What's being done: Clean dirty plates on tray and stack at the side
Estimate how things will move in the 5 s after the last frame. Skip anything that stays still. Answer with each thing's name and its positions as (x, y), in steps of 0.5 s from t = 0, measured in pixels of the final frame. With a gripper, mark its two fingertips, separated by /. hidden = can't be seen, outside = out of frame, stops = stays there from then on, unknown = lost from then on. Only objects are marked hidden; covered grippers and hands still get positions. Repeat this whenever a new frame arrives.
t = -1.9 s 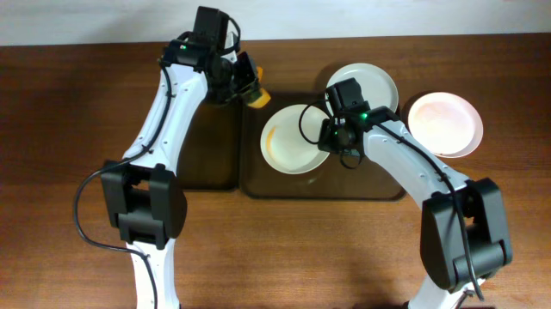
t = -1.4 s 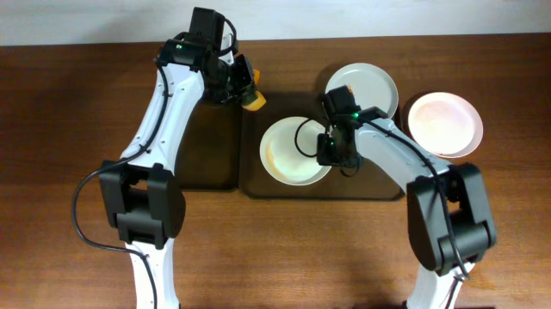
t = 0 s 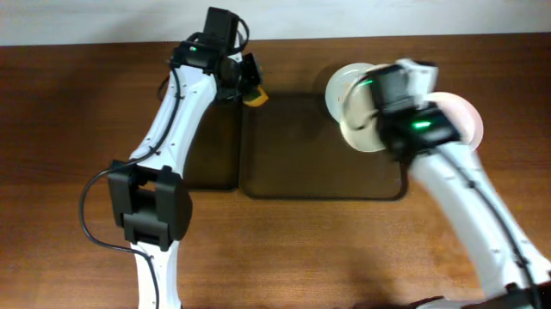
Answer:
cream plate: (369, 108) (411, 117) (445, 124) stops
pale blue-grey plate: (362, 97) (362, 97) (362, 97) (340, 124) (325, 145) stops
robot's right gripper: (413, 110)/(413, 110) (488, 128)/(492, 132) (392, 95)/(408, 100) (381, 137)/(381, 137) (342, 150)/(377, 158) stops

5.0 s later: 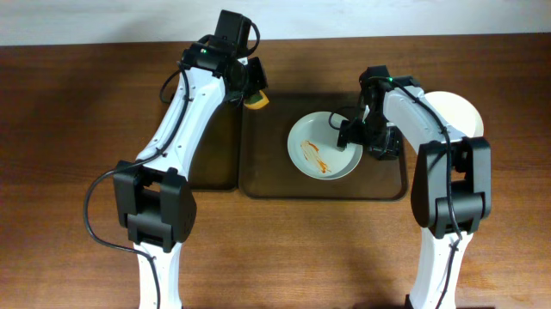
yellow and green sponge: (256, 93) (256, 93) (256, 93) (257, 94) (257, 94) (257, 94) (257, 94) (255, 95) (264, 96) (273, 97) (280, 98)
pale blue-grey plate: (325, 145) (325, 145) (325, 145) (325, 145) (325, 145) (325, 145) (325, 145) (325, 145) (320, 145) (315, 144) (310, 144)
robot's left gripper: (256, 85)/(256, 85) (257, 86)/(257, 86) (257, 86)/(257, 86) (256, 86)/(256, 86) (256, 86)/(256, 86) (256, 86)/(256, 86) (256, 86)/(256, 86) (255, 88)/(255, 88) (281, 95)/(281, 95) (282, 95)/(282, 95) (284, 89)/(284, 89)
robot's right gripper: (342, 150)/(377, 158) (342, 150)/(377, 158) (342, 150)/(377, 158) (342, 150)/(377, 158) (342, 150)/(377, 158) (342, 150)/(377, 158) (342, 150)/(377, 158) (342, 149)/(377, 157) (348, 146)/(348, 146) (327, 144)/(359, 145) (327, 143)/(359, 145)

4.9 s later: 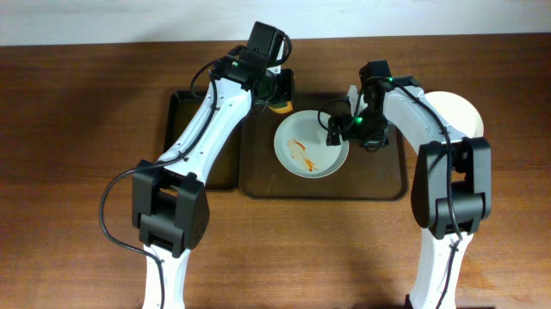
yellow and green sponge: (281, 97) (280, 102) (279, 108) (289, 121) (310, 139) (308, 135) (308, 131) (318, 135) (310, 143) (317, 129) (311, 123)
pale blue-grey plate: (311, 144) (304, 144) (307, 137) (319, 129) stops
robot's left gripper: (284, 88)/(284, 88) (282, 97)/(282, 97) (282, 108)/(282, 108) (292, 107)/(292, 107) (315, 141)/(315, 141) (302, 136)/(302, 136) (314, 126)/(314, 126) (320, 118)/(320, 118) (310, 142)/(310, 142) (323, 116)/(323, 116) (303, 115)/(303, 115)
robot's right gripper: (327, 143)/(359, 145) (333, 133)/(341, 132) (346, 147)/(346, 147) (350, 136)/(351, 136) stops

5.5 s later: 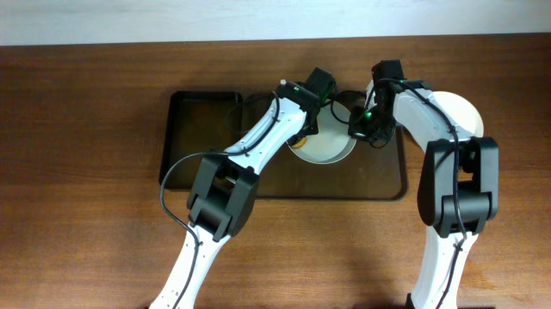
yellow and green sponge: (303, 131) (268, 99) (247, 89) (234, 79) (234, 79) (234, 79) (233, 83) (230, 106) (223, 125) (220, 137) (220, 137)
pale blue-grey plate: (321, 130) (320, 131) (320, 134) (355, 120) (389, 121) (423, 122) (450, 123) stops
robot's left gripper: (293, 131)/(293, 131) (261, 83)/(261, 83) (248, 79)/(248, 79) (235, 69)/(235, 69) (235, 69)/(235, 69) (235, 69)/(235, 69) (235, 69)/(235, 69) (232, 100)/(232, 100) (221, 135)/(222, 135) (198, 124)/(236, 122) (185, 83)/(229, 79)
robot's right gripper: (352, 136)/(352, 136) (340, 128)/(357, 132) (357, 135)/(358, 135) (391, 107)/(391, 107) (394, 101)/(394, 101) (482, 124)/(482, 125) (476, 137)/(485, 142) (407, 113)/(428, 122) (386, 117)/(412, 122) (388, 114)/(412, 119) (414, 82)/(460, 89)

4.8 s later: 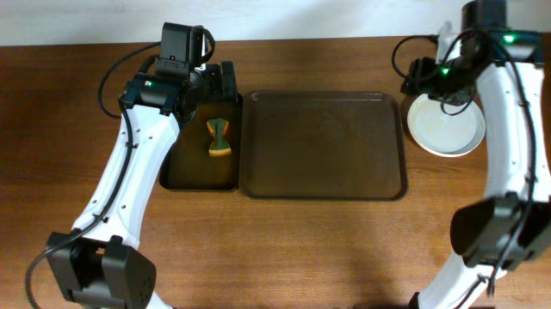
robot's left gripper: (185, 81)/(229, 77) (185, 83)/(229, 79) (185, 83)/(229, 79) (185, 83)/(229, 79) (185, 83)/(229, 79) (185, 83)/(229, 80) (149, 99)/(198, 92) (143, 187)/(189, 183) (139, 198)/(186, 195) stops
robot's right gripper: (401, 89)/(427, 94) (437, 105)/(494, 108) (439, 114)/(504, 99) (377, 182)/(424, 165) (369, 200)/(412, 184) stops

